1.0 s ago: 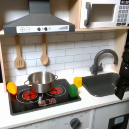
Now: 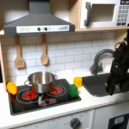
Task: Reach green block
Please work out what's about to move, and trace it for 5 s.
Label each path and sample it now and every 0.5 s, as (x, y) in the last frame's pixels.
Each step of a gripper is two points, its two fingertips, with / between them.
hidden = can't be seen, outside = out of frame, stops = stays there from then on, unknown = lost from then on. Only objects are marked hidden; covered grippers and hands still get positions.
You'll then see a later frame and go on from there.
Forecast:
gripper: (110, 94)/(121, 91) (98, 90)/(108, 88) (88, 86)/(97, 84) (81, 84)/(90, 82) (73, 83)/(83, 81) (70, 84)/(79, 82) (68, 86)/(77, 84) (67, 88)/(77, 86) (67, 91)/(77, 89) (67, 93)/(77, 91) (67, 94)/(76, 92)

